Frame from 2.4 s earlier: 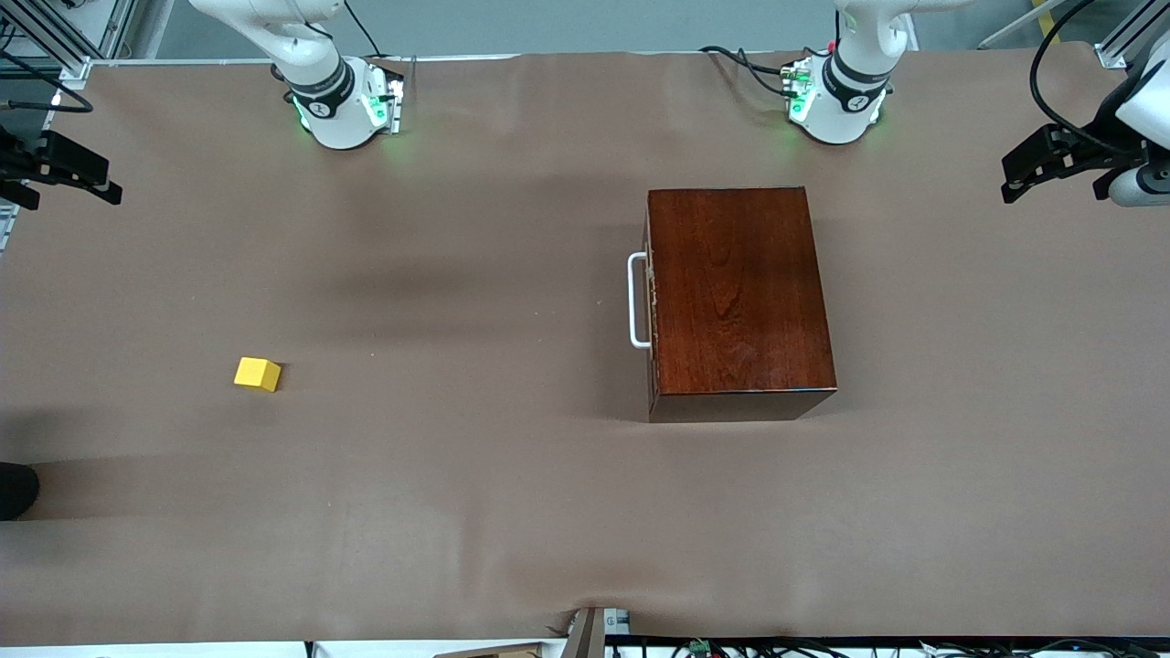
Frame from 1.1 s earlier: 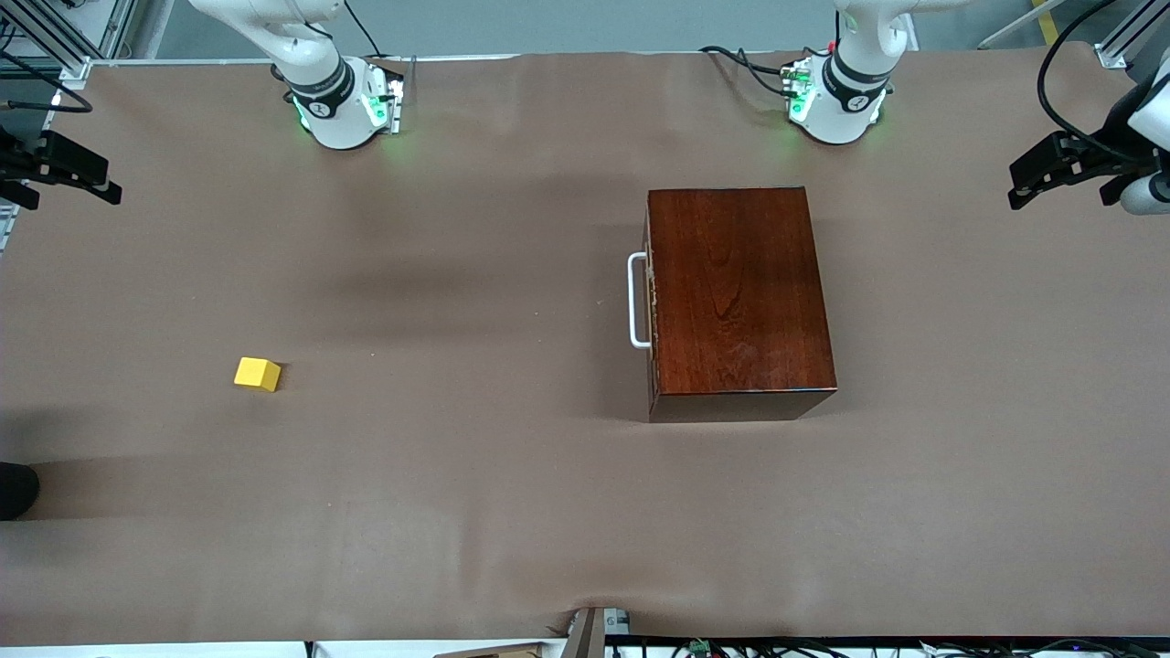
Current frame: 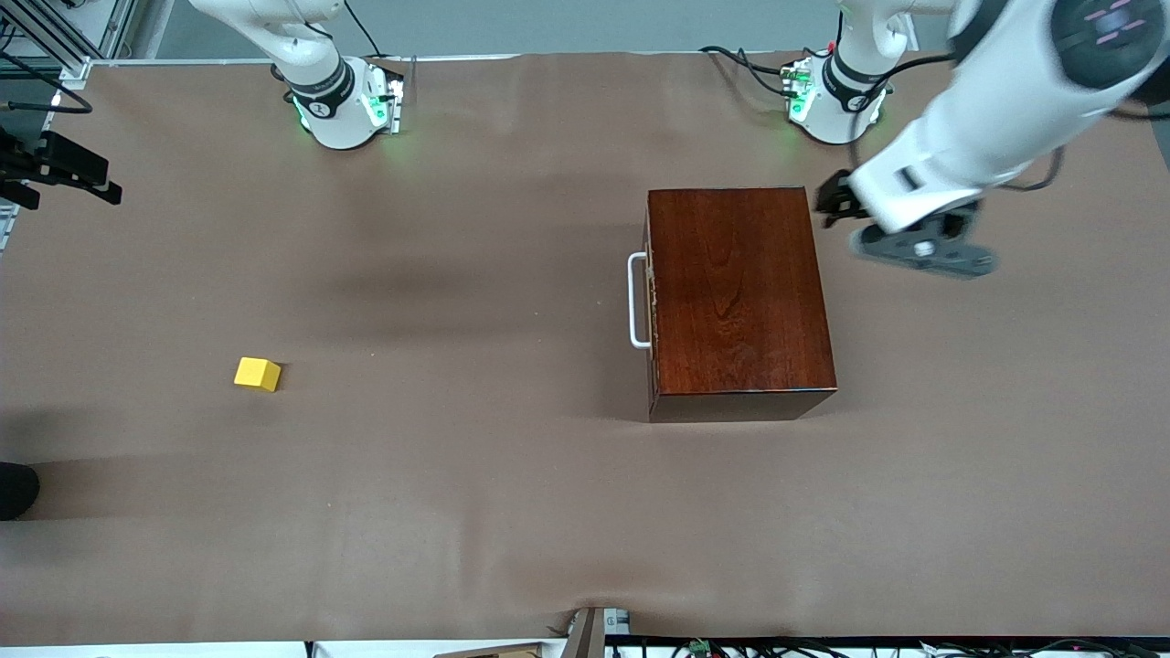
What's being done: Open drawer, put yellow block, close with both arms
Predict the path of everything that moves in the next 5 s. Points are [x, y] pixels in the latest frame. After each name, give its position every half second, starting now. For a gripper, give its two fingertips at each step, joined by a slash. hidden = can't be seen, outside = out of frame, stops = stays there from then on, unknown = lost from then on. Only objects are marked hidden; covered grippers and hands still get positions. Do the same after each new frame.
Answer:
wooden drawer with white handle: [643, 302] [643, 302] [643, 302] [643, 302] [643, 302] [643, 302] [642, 302] [641, 302] [635, 302] [626, 303] [620, 303]
robot's left gripper: [826, 223]/[898, 237] [701, 258]/[766, 271] [626, 272]/[687, 280] [592, 282]/[650, 283] [575, 289]/[626, 289] [582, 298]/[631, 293] [585, 302]/[634, 297] [576, 312]/[625, 304] [548, 312]/[598, 304] [536, 311]/[586, 302] [520, 311]/[570, 300]
robot's right gripper: [41, 202]/[117, 197] [39, 202]/[115, 197] [13, 215]/[91, 215] [36, 254]/[109, 254] [61, 291]/[128, 292] [59, 312]/[126, 314] [76, 330]/[139, 332] [132, 365]/[188, 367] [174, 374]/[224, 376] [201, 378]/[248, 381] [221, 376]/[265, 380]

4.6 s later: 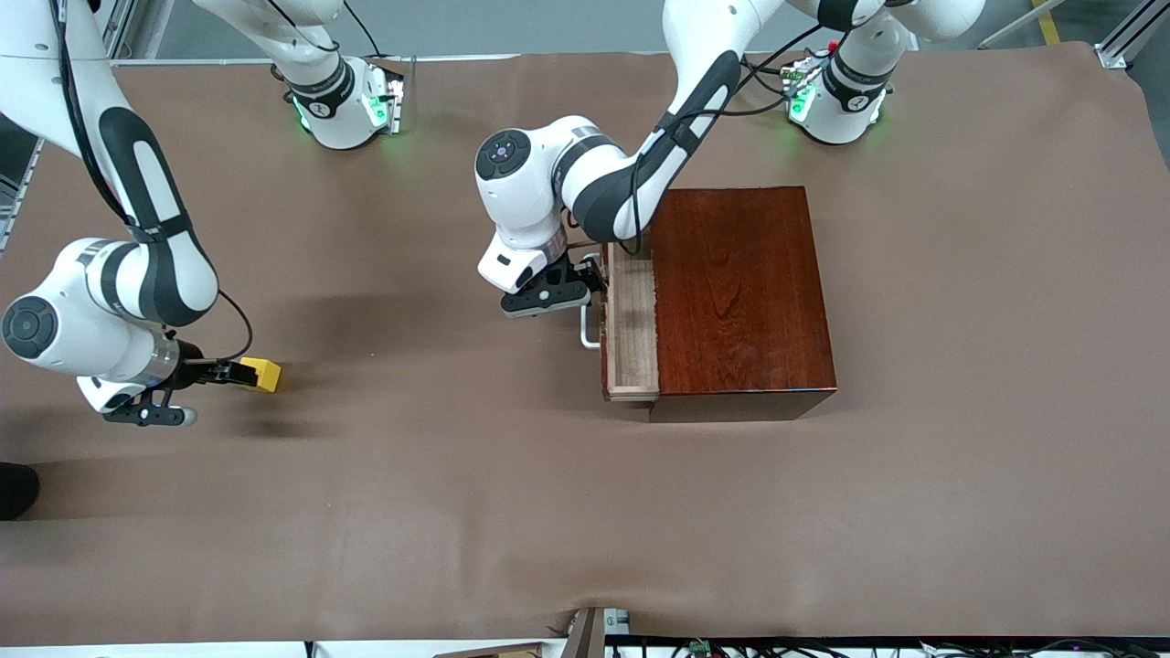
yellow block: [258, 375] [258, 375] [258, 375] [259, 374] [251, 365] [241, 347] [283, 315] [346, 275] [435, 244] [527, 241] [579, 255]
robot's left gripper: [535, 311]/[585, 302] [517, 311]/[568, 300] [510, 311]/[562, 300] [528, 309]/[586, 292] [659, 287]/[726, 261] [849, 270]/[923, 239] [1008, 233]/[1093, 208] [1046, 211]/[1129, 196] [1027, 215]/[1108, 205] [1000, 219]/[1081, 214] [1005, 218]/[1087, 216]
robot's right gripper: [203, 378]/[250, 381] [223, 376]/[267, 379] [236, 374]/[267, 377] [241, 373]/[266, 375] [231, 367]/[258, 368] [214, 348]/[244, 351] [260, 308]/[289, 321] [316, 267]/[344, 287] [423, 226]/[447, 254] [508, 232]/[525, 262] [575, 244]/[586, 274]

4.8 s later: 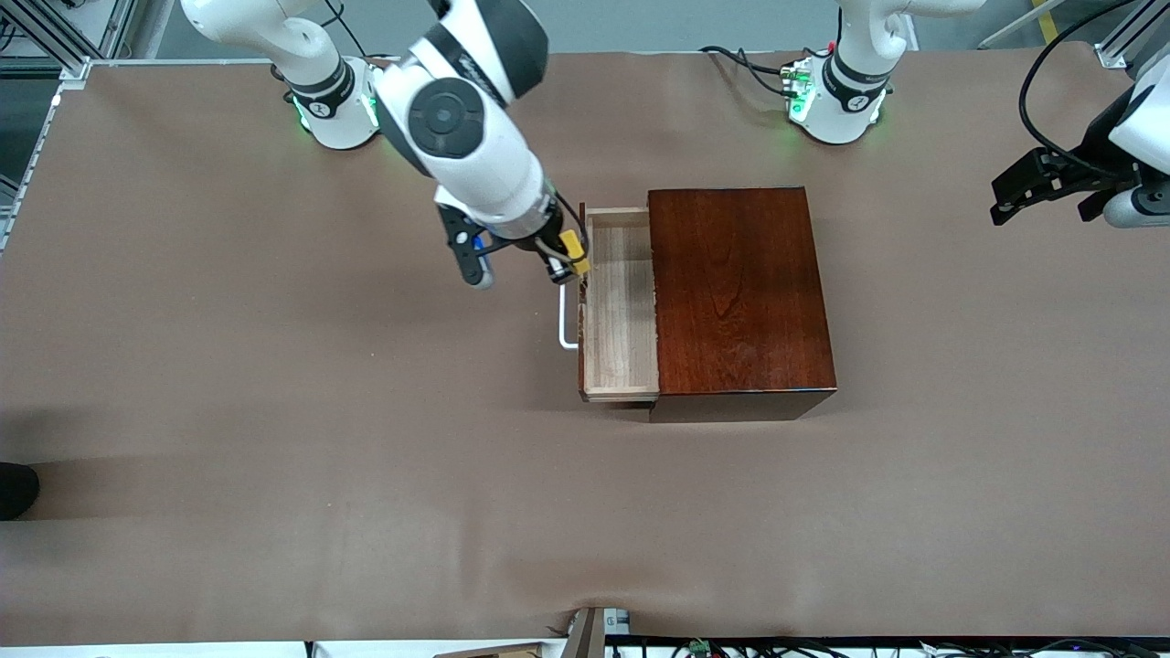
yellow block: [574, 252] [589, 261] [603, 270] [614, 278] [618, 282] stops
robot's left gripper: [998, 219]/[1079, 215] [1010, 217]/[1092, 216] [1007, 215]/[1088, 215] [983, 214]/[1064, 214] [979, 215]/[1060, 215] [977, 219]/[1057, 219] [962, 217]/[1043, 219] [931, 213]/[1010, 218] [851, 224]/[925, 225] [742, 255]/[809, 249] [623, 281]/[681, 262]
robot's right gripper: [557, 241]/[570, 271] [592, 249]/[602, 279] [606, 258]/[612, 288] [609, 268]/[615, 296] [612, 268]/[619, 296] [607, 271]/[615, 310] [581, 269]/[587, 323] [510, 265]/[521, 325] [410, 253]/[438, 312] [277, 240]/[322, 291] [184, 229]/[243, 264]

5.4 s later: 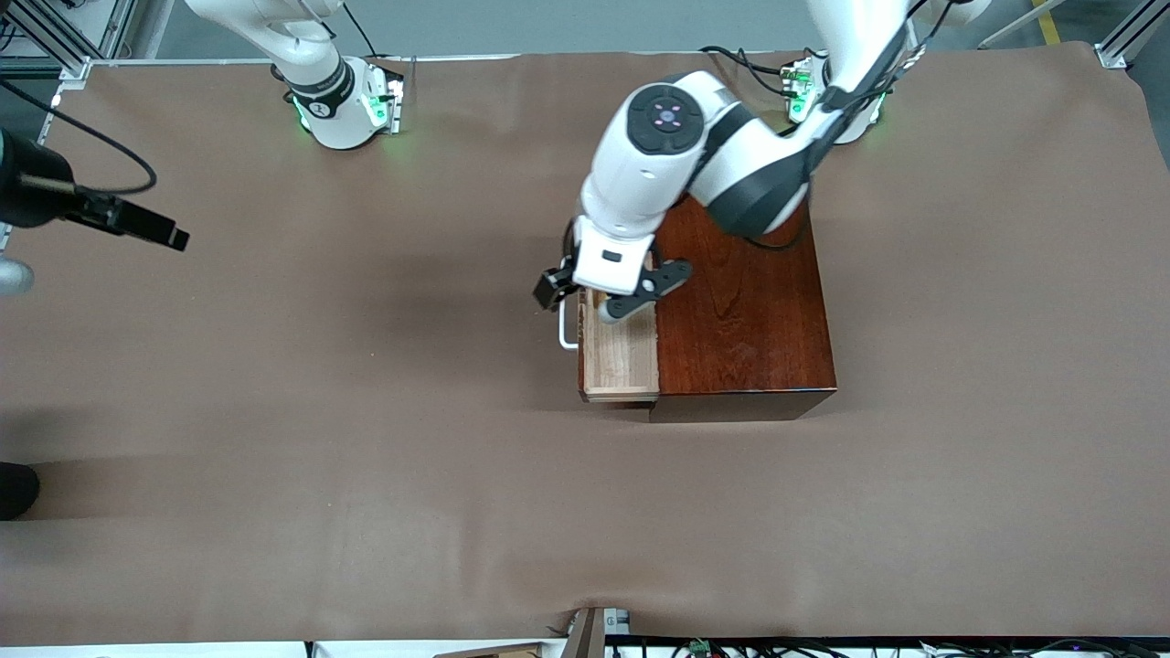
wooden drawer with white handle: [614, 303] [614, 303] [614, 303] [615, 303] [618, 303] [627, 303] [636, 303] stops
robot's left gripper: [552, 305]/[601, 277] [500, 335]/[535, 300] [514, 343]/[536, 304] [534, 341]/[552, 300] [545, 335]/[560, 292] [574, 335]/[585, 289] [594, 334]/[604, 287] [612, 328]/[621, 280] [616, 327]/[627, 279] [612, 317]/[638, 268] [715, 337]/[753, 285]
robot's right gripper: [118, 223]/[184, 242] [96, 203]/[172, 207] [96, 213]/[173, 211] [57, 231]/[138, 224] [57, 217]/[136, 210] [64, 214]/[143, 206] [72, 222]/[150, 214] [65, 222]/[144, 213] stops

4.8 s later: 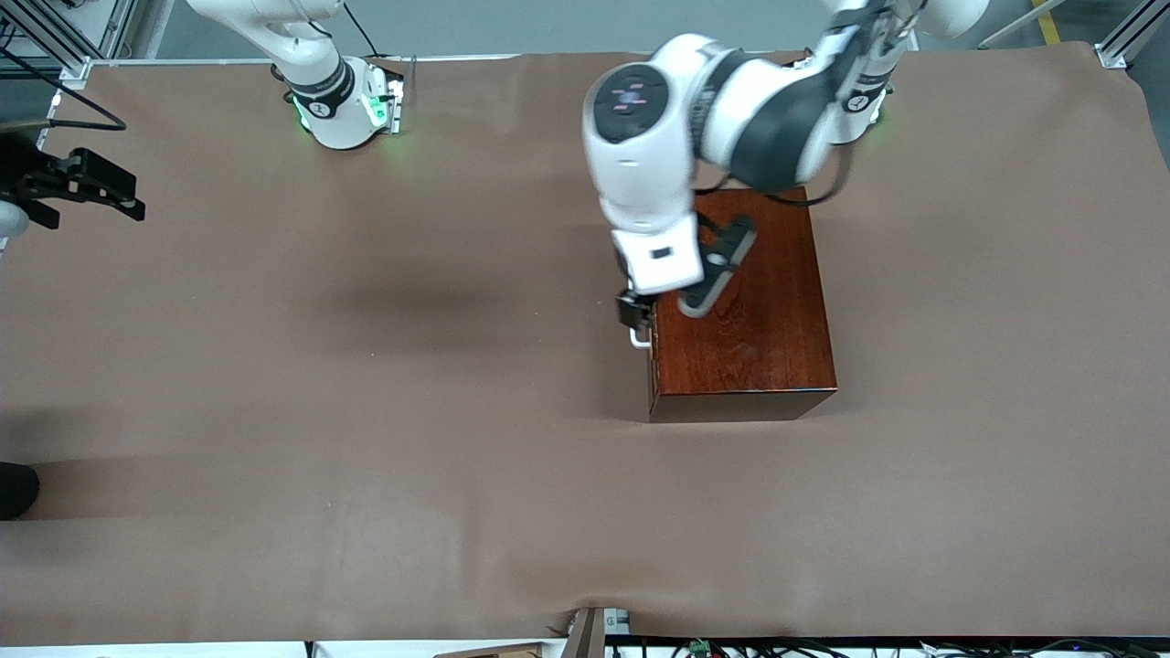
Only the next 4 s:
robot's left gripper: [648, 323]/[682, 272] [797, 342]/[839, 289] [926, 306]/[982, 258] [1050, 265]/[1128, 234] [1073, 220]/[1160, 203] [1028, 223]/[1109, 216] [1002, 196]/[1081, 191] stops

